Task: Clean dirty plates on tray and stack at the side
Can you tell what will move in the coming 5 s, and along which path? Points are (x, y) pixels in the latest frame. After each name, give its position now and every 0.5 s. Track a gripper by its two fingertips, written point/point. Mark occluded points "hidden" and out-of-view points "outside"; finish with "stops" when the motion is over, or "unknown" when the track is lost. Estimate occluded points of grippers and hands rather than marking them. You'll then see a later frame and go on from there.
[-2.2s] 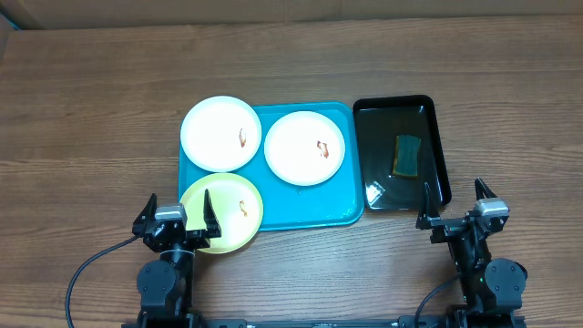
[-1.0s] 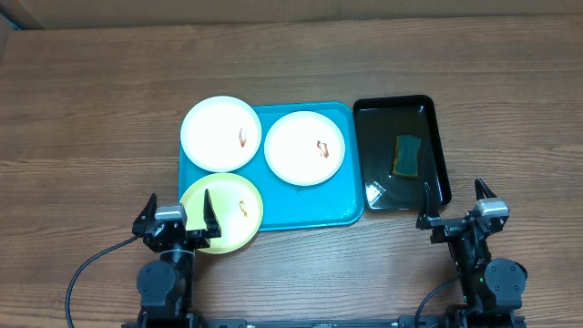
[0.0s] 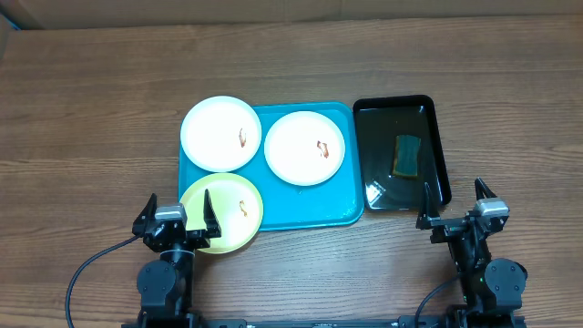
green and yellow sponge: (406, 156) (406, 156) (406, 156) (406, 156) (406, 156) (406, 156) (406, 156) (406, 156) (405, 161) (401, 171) (396, 171)
robot's right gripper: (424, 188)/(474, 181) (424, 188)/(474, 181) (424, 188)/(474, 181) (424, 188)/(474, 181) (415, 196)/(463, 187) (434, 151)/(486, 148) (404, 142)/(446, 148) (396, 147)/(431, 151) (394, 169)/(421, 172) (393, 189)/(399, 190) (383, 173)/(408, 178)

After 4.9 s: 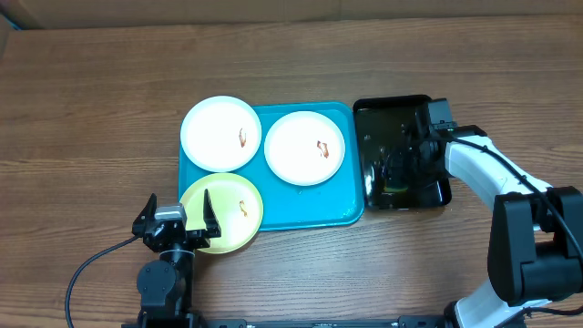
green and yellow sponge: (396, 171) (397, 170) (396, 170) (399, 170) (402, 170) (404, 170) (403, 171) (404, 177) (406, 182) (405, 185) (399, 184)
robot's right gripper: (381, 177)/(406, 182) (387, 181)/(413, 186) (386, 173)/(414, 180) (384, 156)/(413, 159) (395, 165)/(399, 165) (389, 169)/(427, 175) (397, 176)/(417, 178) (387, 190)/(423, 195) (384, 183)/(423, 189) (394, 177)/(424, 181) (402, 181)/(404, 182)

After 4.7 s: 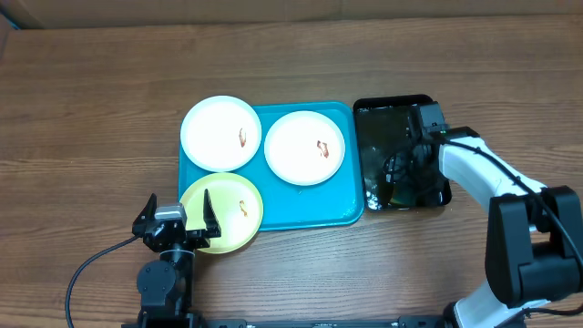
white plate: (304, 148) (304, 148) (304, 148) (304, 148) (304, 148) (304, 148) (304, 148) (304, 148) (303, 157) stops
robot's left gripper: (155, 196)/(204, 191) (155, 196)/(204, 191) (163, 194)/(211, 191) (165, 199)/(217, 197) (210, 161)/(234, 156) (254, 165)/(278, 159) (258, 168)/(276, 163) (268, 171)/(278, 168) (265, 177)/(269, 176) stops
robot's right gripper: (392, 181)/(421, 185) (398, 181)/(401, 181) stops

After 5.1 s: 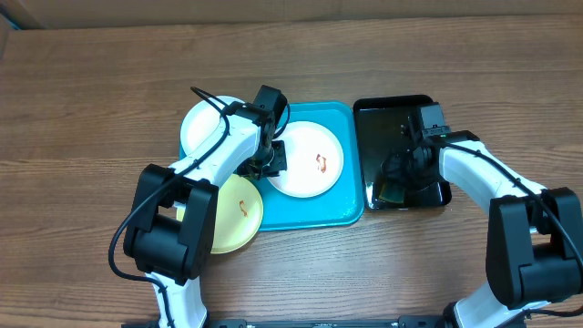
green and yellow sponge: (394, 184) (394, 184) (394, 184) (394, 184) (393, 185) (399, 188) (405, 178) (410, 177) (414, 176) (414, 172) (413, 166)
robot's right gripper: (390, 179)/(402, 181) (388, 178)/(403, 181) (386, 178)/(406, 181) (386, 179)/(407, 182) (388, 180)/(406, 184) (401, 182)/(402, 182) (407, 167)/(407, 167) (416, 165)/(416, 165) (418, 168)/(418, 168) (418, 166)/(418, 166) (415, 162)/(415, 162)

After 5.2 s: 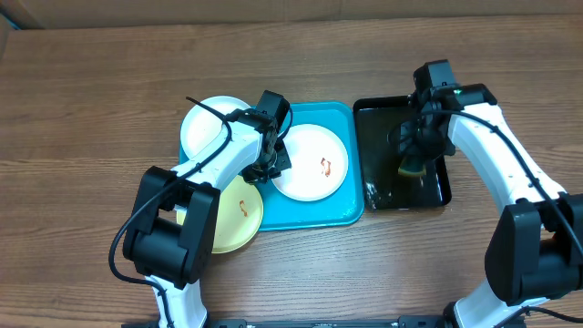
green and yellow sponge: (413, 164) (378, 148) (332, 150) (329, 164) (329, 168) (330, 169) (329, 169) (326, 164) (320, 156) (313, 149) (363, 143)
robot's right gripper: (414, 154)/(414, 154) (377, 136)/(377, 136) (329, 142)/(329, 142) (334, 153)/(334, 153) (333, 164)/(342, 160) (339, 166)/(339, 166) (333, 170)/(333, 170) (327, 171)/(327, 171) (319, 172)/(319, 172) (312, 154)/(312, 154) (362, 143)/(362, 143)

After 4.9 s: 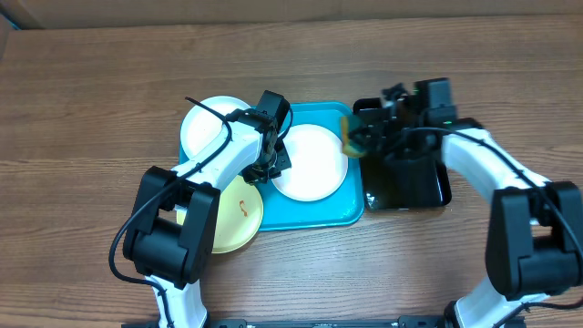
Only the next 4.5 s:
white plate: (309, 162) (309, 162) (300, 159) (291, 145) (291, 138) (291, 140) (290, 141) (287, 139) (289, 125) (332, 109)
green and yellow sponge: (353, 136) (404, 173) (409, 175) stops
robot's left gripper: (270, 176)/(270, 176) (269, 176)/(270, 176) (260, 167)/(260, 167) (253, 148)/(253, 148) (253, 139)/(253, 139) (252, 141)/(252, 141) (252, 142)/(252, 142) (247, 141)/(248, 140) (243, 121)/(243, 121) (287, 104)/(288, 104)
robot's right gripper: (350, 140)/(350, 140) (405, 176)/(405, 176) (403, 176)/(421, 179) (404, 176)/(422, 180) (403, 177)/(424, 181) (402, 175)/(424, 178) (396, 181)/(428, 185) (393, 179)/(431, 184) (399, 149)/(439, 155) (448, 127)/(488, 143)

